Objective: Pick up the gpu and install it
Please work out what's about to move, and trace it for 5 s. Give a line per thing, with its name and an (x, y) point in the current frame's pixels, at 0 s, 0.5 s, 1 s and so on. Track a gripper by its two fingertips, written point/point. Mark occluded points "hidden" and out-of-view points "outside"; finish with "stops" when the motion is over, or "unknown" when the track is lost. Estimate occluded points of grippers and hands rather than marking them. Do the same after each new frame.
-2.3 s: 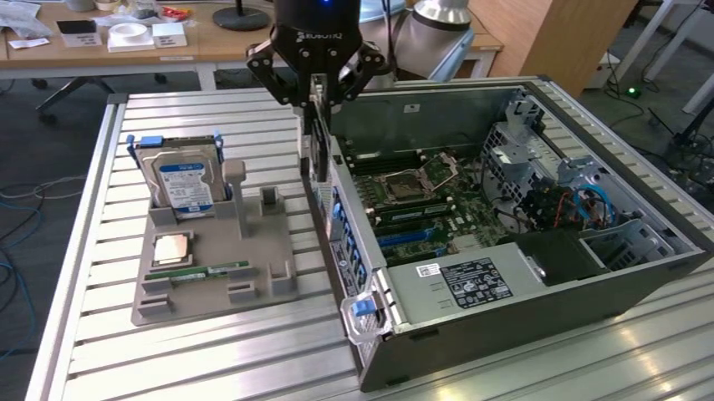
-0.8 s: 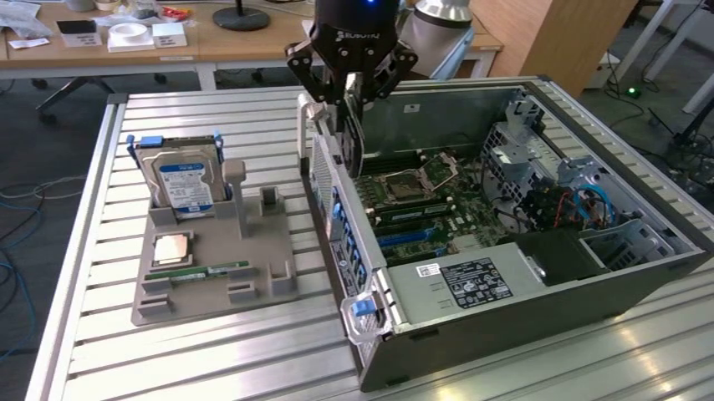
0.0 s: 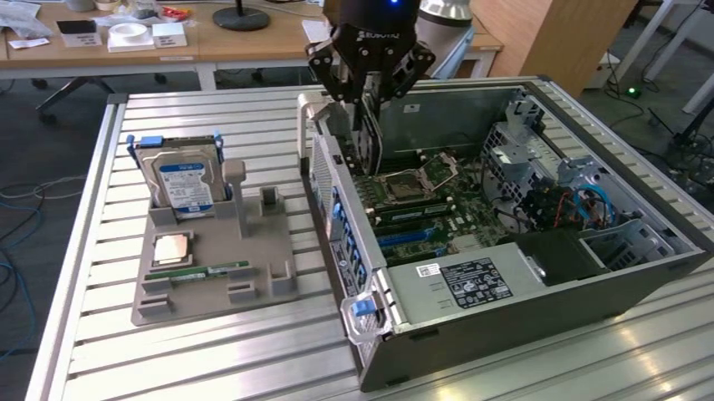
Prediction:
graphics card with black fan: (369, 127) (381, 126) (393, 125) (406, 123) (418, 121) (430, 119) (443, 118) (453, 116) (459, 116) stops
gripper: (368, 125)/(355, 126) (379, 124)/(366, 125) (392, 123)/(379, 124) (404, 122)/(392, 122) (417, 121)/(405, 121) (429, 119)/(417, 120) (441, 118)/(429, 119) (451, 117)/(439, 118) (459, 117)/(448, 117) stops

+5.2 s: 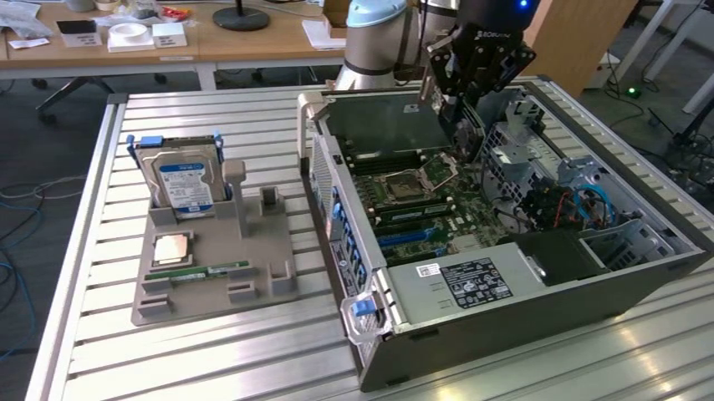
graphics card with black fan: (463, 115) (466, 114) (469, 113) (472, 113) (479, 112) (488, 110) (490, 110) (492, 109) (497, 108) (502, 107) (503, 107)
gripper: (461, 116)/(450, 117) (467, 116)/(456, 117) (471, 116)/(459, 116) (472, 115)/(461, 116) (481, 115)/(470, 115) (490, 114)/(479, 114) (492, 114)/(481, 114) (495, 113)/(485, 114) (502, 113)/(492, 113) (509, 112)/(498, 113) (509, 112)/(498, 113)

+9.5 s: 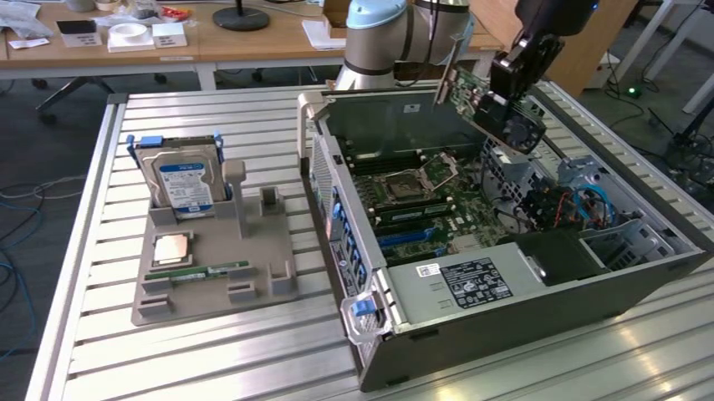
graphics card with black fan: (493, 108) (491, 108) (490, 109) (488, 109) (486, 110) (485, 111) (484, 112) stops

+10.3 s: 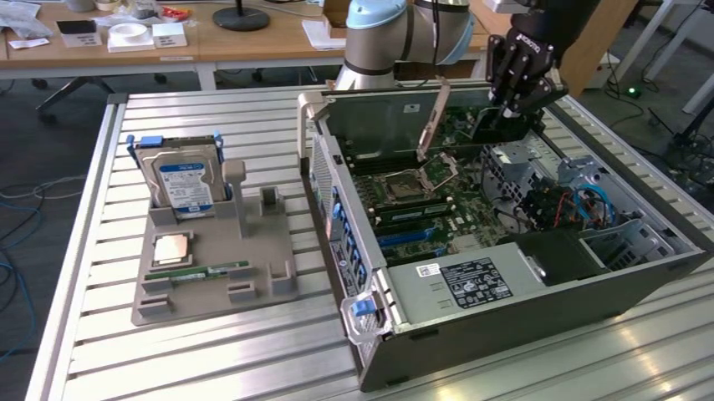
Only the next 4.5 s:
graphics card with black fan: (479, 123) (477, 126) (475, 129) (472, 132) (470, 135) (468, 138) (466, 141) stops
gripper: (490, 120)/(496, 127) (489, 122)/(495, 129) (487, 125)/(493, 132) (484, 128)/(490, 136) (481, 132)/(486, 140) (479, 135)/(484, 142) stops

